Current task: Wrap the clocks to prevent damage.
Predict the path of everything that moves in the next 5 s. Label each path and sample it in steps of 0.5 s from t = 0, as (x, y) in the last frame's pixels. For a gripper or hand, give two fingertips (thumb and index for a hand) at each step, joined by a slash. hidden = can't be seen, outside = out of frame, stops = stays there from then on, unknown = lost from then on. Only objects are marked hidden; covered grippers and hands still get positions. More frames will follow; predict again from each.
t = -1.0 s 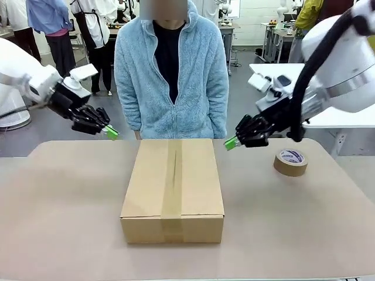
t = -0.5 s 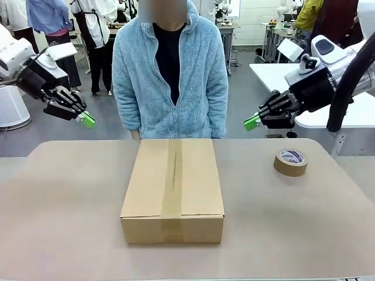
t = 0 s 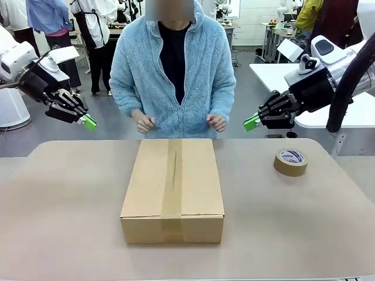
taped cardboard box: (173, 191) (173, 190) (172, 178) (180, 150) (212, 123) (255, 102) (281, 87) (297, 83) (311, 86) (322, 91) (325, 95)
hand on the left: (154, 121)/(151, 127) (141, 135)/(135, 150) (144, 130)/(138, 146) (152, 111)/(146, 125) (174, 95)/(173, 108) (217, 85)/(226, 94) (252, 77)/(266, 83) (275, 77)/(286, 83) (297, 79)/(305, 86) (310, 84)/(321, 91) (307, 93)/(318, 98)
hand on the right: (208, 118)/(211, 124) (214, 133)/(221, 150) (206, 128)/(215, 144) (208, 110)/(218, 122) (221, 92)/(232, 102) (245, 76)/(255, 82) (253, 66)/(262, 70) (262, 66)/(270, 69) (278, 68)/(285, 71) (292, 72)/(298, 75) (295, 78)/(300, 81)
robot's left gripper: (94, 128)/(94, 128) (94, 127)/(95, 127) (94, 128)/(95, 127) (87, 127)/(92, 122) (80, 127)/(93, 117) (78, 126)/(94, 115) (78, 126)/(94, 115) (78, 123)/(94, 113) (66, 104)/(77, 99) (56, 99)/(65, 94) (56, 100)/(66, 95)
robot's right gripper: (245, 127)/(245, 127) (245, 127)/(245, 127) (245, 127)/(245, 127) (247, 120)/(251, 136) (245, 126)/(250, 143) (246, 124)/(252, 144) (246, 124)/(252, 143) (253, 112)/(257, 128) (275, 96)/(278, 101) (280, 100)/(282, 104) (279, 100)/(281, 104)

